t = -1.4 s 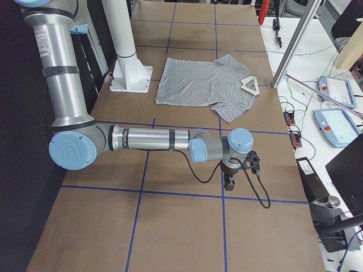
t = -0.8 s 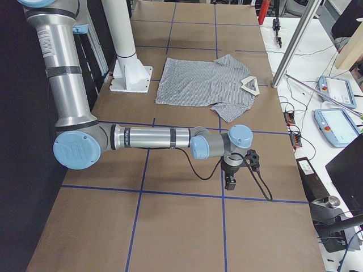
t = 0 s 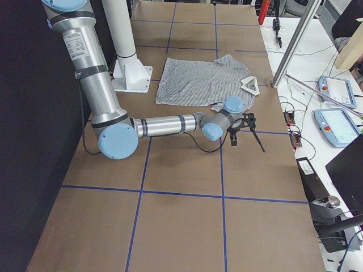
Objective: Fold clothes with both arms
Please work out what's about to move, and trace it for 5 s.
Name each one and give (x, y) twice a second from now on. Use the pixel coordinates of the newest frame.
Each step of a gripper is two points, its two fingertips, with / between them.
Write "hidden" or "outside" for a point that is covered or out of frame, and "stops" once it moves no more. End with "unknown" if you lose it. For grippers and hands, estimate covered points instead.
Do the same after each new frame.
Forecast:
robot's left gripper: (218, 2)/(215, 7) (218, 2)/(215, 7) (218, 2)/(215, 7) (218, 2)/(215, 7) (218, 2)/(215, 7) (218, 2)/(216, 6) (219, 2)/(216, 6) (221, 2)/(217, 6) (224, 15)/(222, 18) (229, 33)/(229, 37) (232, 42)/(233, 46)
robot's right gripper: (234, 123)/(234, 137) (234, 113)/(232, 125) (231, 114)/(229, 125) (230, 119)/(229, 123) (230, 118)/(230, 118) (235, 95)/(235, 95) (238, 88)/(238, 88) (240, 83)/(237, 90) (241, 89)/(237, 102) (240, 99)/(237, 113) (240, 107)/(238, 121)

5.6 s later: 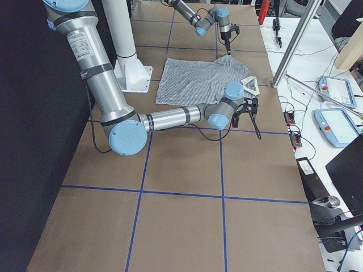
robot's left gripper: (228, 52)/(229, 57) (228, 55)/(228, 58) (230, 57)/(230, 57) (232, 63)/(232, 63) (232, 71)/(232, 71) (234, 70)/(234, 71) (225, 58)/(225, 61) (217, 52)/(218, 55) stops
robot's right gripper: (238, 110)/(236, 125) (238, 111)/(236, 126) (237, 113)/(236, 128) (237, 112)/(236, 127) (237, 112)/(235, 127) (238, 110)/(236, 125) (233, 90)/(228, 104) (201, 75)/(194, 86) (171, 87)/(163, 96) (163, 95)/(156, 102) (161, 99)/(157, 103)

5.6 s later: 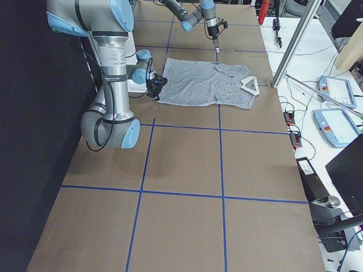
robot's left gripper: (218, 51)/(218, 54) (198, 46)/(200, 48) (172, 53)/(174, 57) (167, 57)/(168, 62) (167, 59)/(168, 61) (167, 58)/(168, 61) (167, 59)/(168, 61) (167, 59)/(168, 61) (167, 59)/(168, 59) (157, 53)/(157, 54) (155, 48)/(155, 48)
robot's right gripper: (159, 101)/(158, 101) (159, 93)/(159, 93) (159, 92)/(159, 92) (159, 92)/(159, 92) (159, 92)/(159, 92) (159, 92)/(159, 92) (159, 92)/(159, 92) (159, 92)/(159, 93) (159, 93)/(159, 93) (156, 91)/(156, 91) (161, 87)/(161, 88)

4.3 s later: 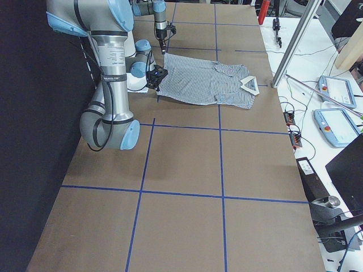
striped polo shirt: (205, 82) (201, 82) (201, 82) (210, 84) (214, 84) stops
robot's left gripper: (164, 56)/(164, 56) (150, 50)/(150, 50) (173, 48)/(173, 48) (205, 55)/(205, 55) (224, 55)/(224, 55) (229, 57)/(229, 57) (228, 55)/(229, 57) (226, 54)/(226, 55) stops
robot's right gripper: (158, 91)/(158, 91) (155, 89)/(155, 89) (184, 86)/(184, 86) (219, 95)/(219, 95) (240, 99)/(240, 99) (243, 98)/(242, 100) (243, 92)/(240, 97) (223, 87)/(218, 96) (206, 94)/(200, 102) (203, 99)/(198, 106) (202, 101)/(197, 108)

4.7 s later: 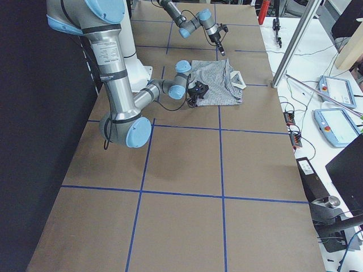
striped polo shirt: (218, 83) (216, 85) (213, 86) (209, 88) (198, 92) (190, 94) (185, 95) (185, 95) (185, 95) (187, 94) (190, 91)
robot's left gripper: (224, 55)/(224, 57) (224, 55)/(225, 56) (224, 55)/(225, 56) (224, 55)/(225, 56) (214, 54)/(216, 54) (192, 55)/(196, 55) (184, 60)/(188, 62) (184, 63)/(187, 66) (184, 65)/(187, 68) (185, 67)/(187, 70) (187, 68)/(187, 68)
robot's right gripper: (202, 99)/(197, 107) (202, 102)/(197, 108) (200, 102)/(199, 102) (184, 101)/(184, 101) (153, 98)/(153, 98) (156, 91)/(149, 98) (186, 79)/(178, 90) (199, 78)/(191, 89) (201, 80)/(193, 91) stops

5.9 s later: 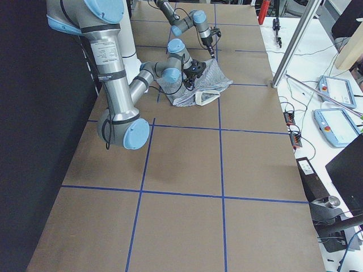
striped polo shirt: (196, 86) (201, 83) (207, 80) (212, 78) stops
robot's left gripper: (220, 60)/(220, 60) (240, 59)/(240, 59) (238, 54)/(239, 55) (238, 46)/(240, 48) (236, 47)/(238, 49) (236, 47)/(238, 48) (235, 45)/(238, 47) (231, 44)/(234, 45) (200, 54)/(203, 54) (182, 60)/(186, 62) (180, 61)/(183, 64)
robot's right gripper: (201, 75)/(194, 87) (202, 70)/(196, 82) (203, 69)/(197, 81) (196, 75)/(190, 84) (187, 80)/(181, 88) (185, 83)/(179, 89) (182, 86)/(181, 87) (183, 85)/(183, 85) (182, 81)/(182, 82) stops

